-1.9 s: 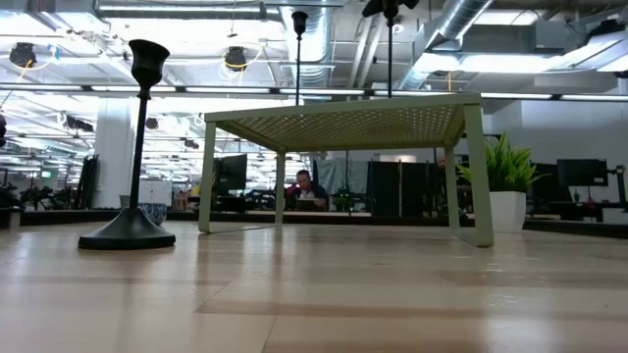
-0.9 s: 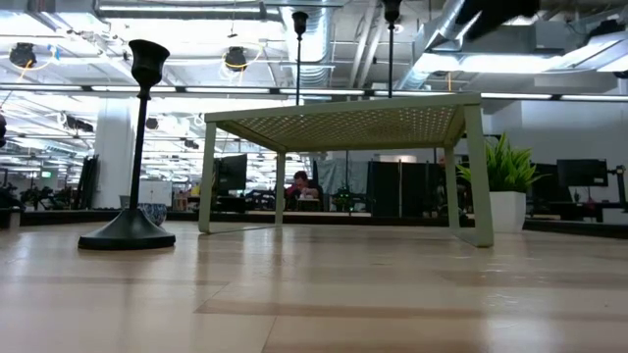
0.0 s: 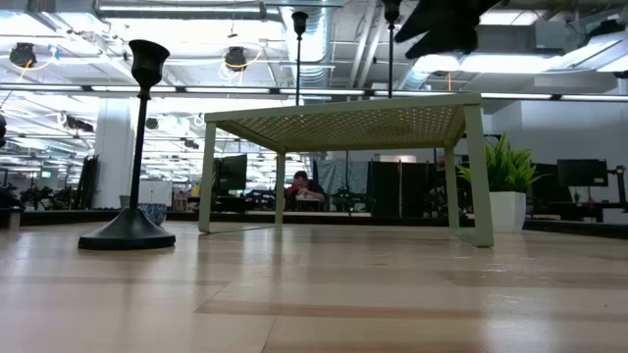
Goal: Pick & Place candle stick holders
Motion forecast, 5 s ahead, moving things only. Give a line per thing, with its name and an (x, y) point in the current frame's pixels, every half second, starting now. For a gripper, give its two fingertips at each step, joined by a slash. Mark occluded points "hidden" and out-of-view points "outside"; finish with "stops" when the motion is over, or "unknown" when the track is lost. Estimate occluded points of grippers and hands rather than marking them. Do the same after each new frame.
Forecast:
black candlestick holder: (391, 65) (391, 65) (391, 65) (374, 63) (351, 66) (348, 73) (345, 75) (346, 75) stops
right gripper: (395, 40)/(405, 57) (379, 60)/(392, 74) (376, 65)/(382, 74) (362, 61)/(366, 67) (341, 62)/(345, 67) (337, 75)/(341, 79) (333, 82)/(337, 86) (332, 74)/(340, 82) (343, 66)/(354, 77) (385, 35)/(394, 53) outside

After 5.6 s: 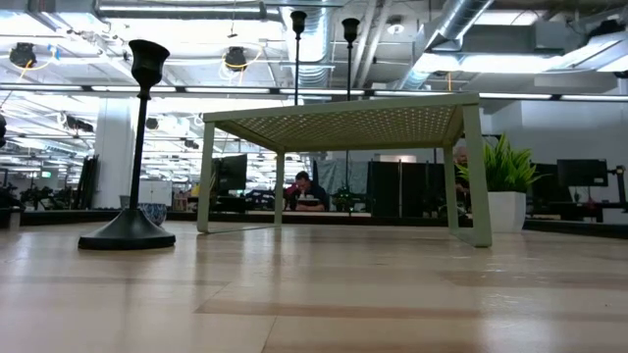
black candlestick holder: hidden hidden hidden hidden hidden (315, 16) (273, 47) (256, 51) (262, 56) (266, 59) (267, 59)
right gripper: outside outside outside outside outside outside (266, 46)/(271, 52) (248, 56)/(254, 62) (253, 63)/(260, 69) (255, 68)/(263, 74) outside

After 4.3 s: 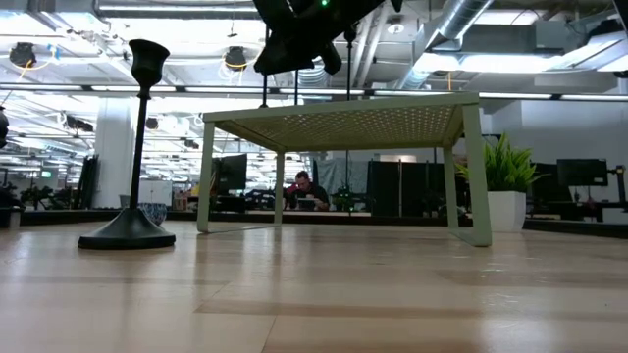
black candlestick holder: (136, 148) (136, 148) (136, 148) (136, 148) (136, 148) (136, 148) (136, 148) (136, 148) (143, 148) (232, 52) (303, 20)
left gripper: outside outside outside outside outside (90, 111)/(94, 104) (114, 156)/(108, 143) (148, 151)/(142, 146) (157, 133)/(159, 127) outside outside

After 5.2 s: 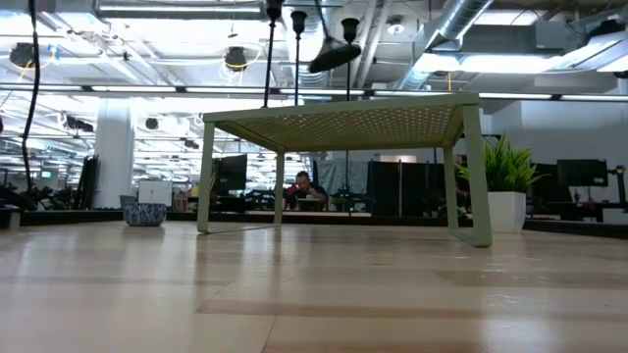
black candlestick holder: (326, 24) (339, 39) (332, 53) (331, 56) (331, 60) (332, 53) (326, 58) (322, 57) (316, 56) (310, 55) (310, 57)
left gripper: outside (333, 20)/(339, 17) (329, 41)/(336, 38) (329, 48)/(336, 45) (330, 55)/(337, 52) (330, 44)/(337, 40) (326, 52)/(332, 48) (322, 52)/(329, 48) (317, 50)/(324, 46) (309, 52)/(316, 49) (307, 53)/(317, 49)

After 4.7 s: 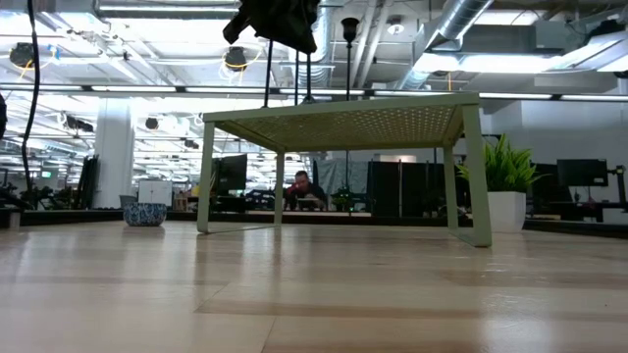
right gripper: outside outside outside outside outside outside outside outside (290, 66)/(295, 72) (300, 83)/(305, 89) (309, 77)/(314, 83)
left gripper: (308, 53)/(315, 50) (307, 53)/(318, 48) (306, 53)/(321, 46) (305, 48)/(323, 39) (304, 34)/(322, 24) outside outside outside outside outside outside

